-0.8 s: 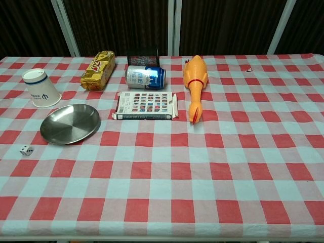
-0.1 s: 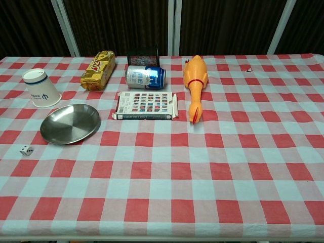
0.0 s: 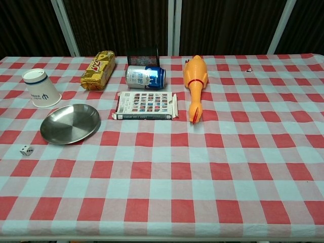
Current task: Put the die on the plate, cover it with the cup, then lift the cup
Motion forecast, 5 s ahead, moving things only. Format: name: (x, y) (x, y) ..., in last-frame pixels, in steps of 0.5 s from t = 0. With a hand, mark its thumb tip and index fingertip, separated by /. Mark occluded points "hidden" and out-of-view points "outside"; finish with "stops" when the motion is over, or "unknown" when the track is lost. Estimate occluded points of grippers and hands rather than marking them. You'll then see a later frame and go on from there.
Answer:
white die: (27, 150) (27, 150) (27, 150) (27, 149) (34, 138) (64, 126) (75, 127) stops
white paper cup: (42, 89) (42, 89) (42, 89) (42, 89) (42, 89) (42, 89) (42, 89) (42, 89) (42, 89) (44, 85) (56, 88)
black five-fingered robot hand: outside (1, 141)/(17, 117) (13, 148)/(26, 132) (23, 153)/(33, 144) (32, 142)/(37, 133) (58, 128)/(68, 111) (35, 114)/(43, 91) (14, 101)/(14, 77) (34, 92)/(31, 71) (42, 86)/(37, 67) (53, 91)/(50, 70)

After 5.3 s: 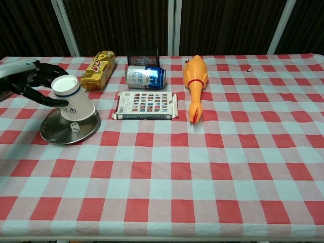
white paper cup: (73, 99) (76, 116) (63, 107) (63, 107) (68, 114) (69, 113) (61, 108) (64, 111) (70, 119) (40, 90) (33, 89)
black five-fingered robot hand: (67, 103)/(70, 77) (71, 121)/(75, 95) (59, 111)/(60, 88) (59, 111)/(60, 88) (63, 119)/(66, 94) (64, 117)/(66, 93) (58, 112)/(57, 89) (61, 114)/(61, 91) (65, 124)/(67, 98) (38, 94)/(33, 70) (30, 90)/(27, 62)

